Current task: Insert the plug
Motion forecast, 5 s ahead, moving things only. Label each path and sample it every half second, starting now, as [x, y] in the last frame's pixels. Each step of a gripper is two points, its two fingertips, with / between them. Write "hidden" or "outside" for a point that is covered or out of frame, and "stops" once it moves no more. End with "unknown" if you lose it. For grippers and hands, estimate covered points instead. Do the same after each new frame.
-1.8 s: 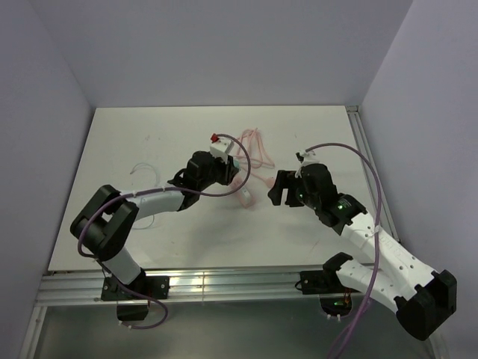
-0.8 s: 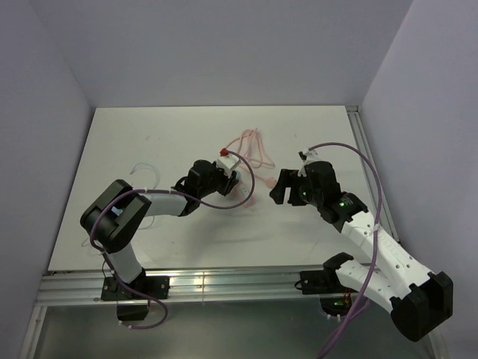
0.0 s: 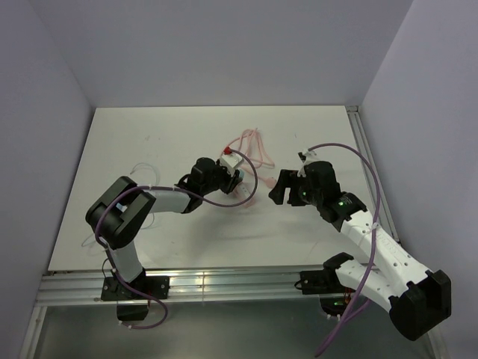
teal plug adapter: [240, 174] [240, 174] [240, 174] [239, 174] [238, 173] hidden [225, 159] [228, 189] [229, 203] stops
robot's left gripper: [237, 174]/[242, 179] [237, 174]/[242, 179] [237, 174]/[241, 179] [237, 173]/[242, 178] [235, 173]/[241, 177] [225, 165]/[232, 169] [222, 156]/[229, 159] [226, 187]/[229, 192] [230, 198]/[231, 203] [231, 199]/[232, 204] [217, 190]/[223, 206]
robot's right gripper: [270, 194]/[289, 194] [269, 195]/[288, 195] [267, 197]/[286, 197] [266, 198]/[284, 198] [262, 200]/[280, 200] [250, 200]/[269, 198] [247, 189]/[263, 185] [241, 201]/[250, 194] [236, 214]/[237, 205] [231, 211]/[231, 207] [232, 208]/[233, 205]

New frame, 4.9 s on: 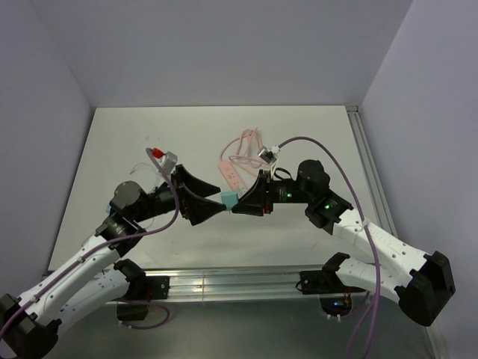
teal plug adapter: [229, 200] [228, 198] [223, 197] [221, 196] [221, 193] [229, 196] [235, 200] [235, 200] [233, 194] hidden hidden
robot's left gripper: [219, 189]/[225, 205] [217, 194]/[220, 207] [219, 191]/[220, 201] [221, 194]/[222, 201] [222, 194]/[223, 197] [232, 191]/[235, 197] [235, 195]/[239, 201] [235, 197]/[239, 203] [215, 179]/[237, 199] [165, 183]/[191, 178] [166, 185]/[192, 178]
robot's right gripper: [232, 209]/[233, 205] [230, 206]/[230, 203] [225, 206]/[225, 203] [222, 206]/[223, 202] [220, 206]/[223, 197] [226, 180]/[240, 175] [230, 196]/[245, 192] [232, 197]/[243, 195] [230, 192]/[241, 190] [229, 174]/[240, 170] [229, 171]/[240, 166]

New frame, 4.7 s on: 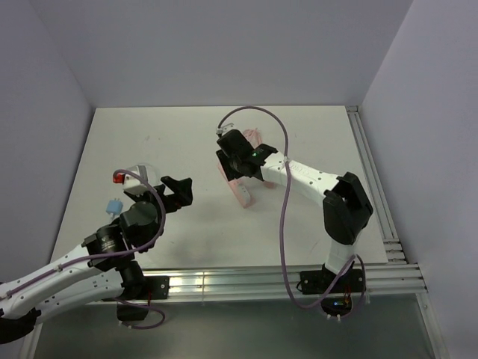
robot's left gripper: [164, 185]/[189, 178] [166, 185]/[191, 179] [171, 186]/[197, 181] [172, 185]/[197, 180] [171, 184]/[196, 179] [170, 184]/[195, 179] [169, 184]/[194, 179] [170, 184]/[195, 179] stops
robot's right gripper: [230, 174]/[241, 168] [232, 171]/[242, 166] [233, 178]/[244, 173] [233, 178]/[243, 174] [233, 180]/[243, 175] [231, 179]/[242, 175] [231, 181]/[242, 176] [231, 180]/[242, 176] [231, 183]/[242, 180] stops

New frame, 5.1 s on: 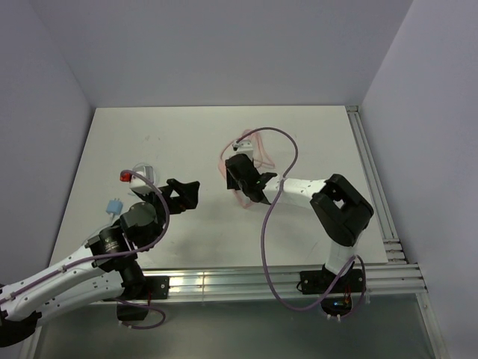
blue charger with cable: [114, 206] [114, 206] [114, 206] hidden [114, 206] [114, 203] [113, 198] [113, 193] hidden [191, 166] [191, 176]
robot's left gripper: [173, 185]/[197, 181] [174, 186]/[199, 181] [174, 184]/[200, 178] [153, 167]/[178, 154] [102, 197]/[116, 175] [103, 216]/[113, 196] [110, 216]/[117, 199] [109, 192]/[117, 177] [159, 140]/[169, 133] [191, 162]/[194, 152] [192, 182]/[194, 166]
robot's right gripper: [231, 184]/[242, 183] [231, 183]/[242, 182] [228, 192]/[251, 186] [236, 163]/[261, 160] [225, 185]/[247, 178] [222, 195]/[244, 186] [222, 197]/[244, 189] [220, 190]/[241, 181] [210, 177]/[230, 168] [204, 182]/[217, 169] [188, 177]/[200, 163]

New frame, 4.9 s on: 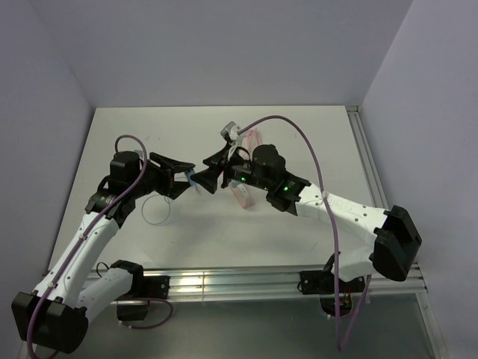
blue charger with cable: [190, 177] [191, 175] [194, 176] [208, 186] [224, 225] [228, 217] [230, 209] [230, 209] [223, 204] [210, 196] [207, 190]
robot's left gripper: [191, 182]/[193, 166] [194, 183]/[196, 166] [195, 184]/[197, 166] [179, 178]/[190, 163] [200, 189]/[206, 193] [217, 196]/[224, 201] [219, 196]/[224, 199] [225, 197]/[225, 197] [218, 190]/[218, 190] [201, 185]/[201, 185] [199, 180]/[199, 180]
robot's right gripper: [191, 176]/[203, 162] [183, 180]/[195, 167] [188, 176]/[195, 170] [204, 192]/[208, 187] [220, 226]/[219, 222] [224, 209]/[224, 206] [226, 207]/[225, 205] [226, 207]/[225, 204] [223, 205]/[223, 201] [222, 191]/[225, 186] [212, 192]/[217, 186]

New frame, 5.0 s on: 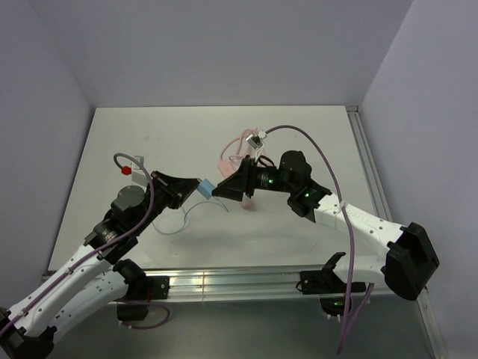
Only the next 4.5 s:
blue charger with cable: [207, 189] [205, 186] [204, 182] [205, 182] [201, 179] [193, 170] [190, 163] [185, 161] stops
robot's left gripper: [199, 179]/[199, 179] [197, 179]/[197, 179] [196, 177]/[196, 177] [196, 179]/[196, 179] [194, 174]/[194, 174] [180, 159]/[180, 159] [178, 156]/[178, 156] [172, 155]/[172, 155] stops
robot's right gripper: [212, 191]/[217, 186] [206, 195]/[214, 188] [205, 189]/[214, 181] [202, 190]/[210, 184] [202, 188]/[219, 179] [215, 169]/[225, 173] [204, 165]/[206, 176] [189, 165]/[191, 180] [185, 154]/[185, 171] [180, 154]/[182, 169]

